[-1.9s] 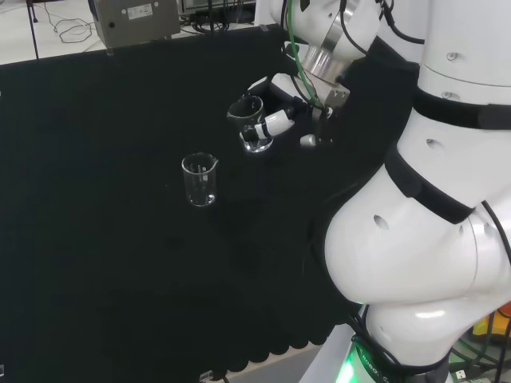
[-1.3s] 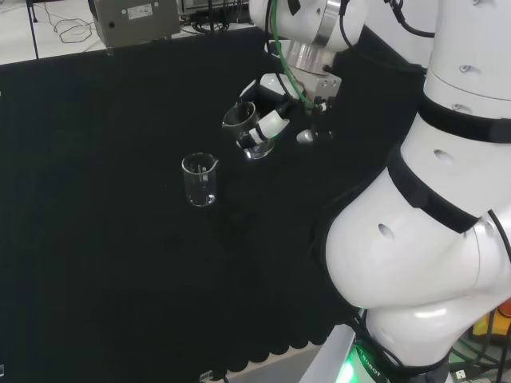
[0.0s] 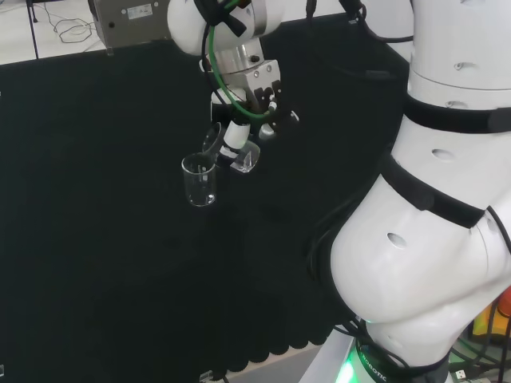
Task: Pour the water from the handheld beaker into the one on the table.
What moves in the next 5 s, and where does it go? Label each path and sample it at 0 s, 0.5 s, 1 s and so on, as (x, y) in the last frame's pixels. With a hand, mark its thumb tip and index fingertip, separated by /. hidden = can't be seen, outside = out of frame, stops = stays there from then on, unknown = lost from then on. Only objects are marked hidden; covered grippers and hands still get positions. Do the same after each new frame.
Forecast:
clear glass beaker: (231, 148) (230, 148) (230, 148) (231, 147) (232, 145) (233, 144) (231, 142) (229, 142) (225, 142) (221, 143) (220, 144)

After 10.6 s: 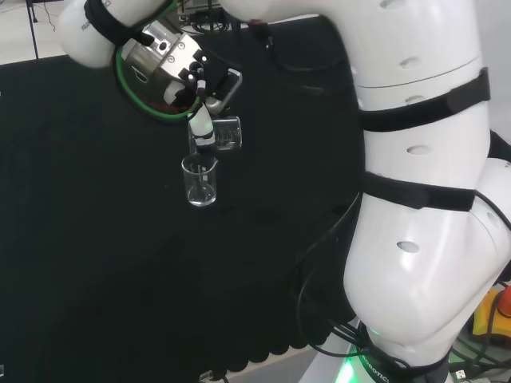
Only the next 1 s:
clear glass beaker: (215, 136) (225, 126) (235, 117)
white and black robot hand: (208, 153)/(204, 119) (219, 144)/(213, 107) (230, 135)/(222, 95)

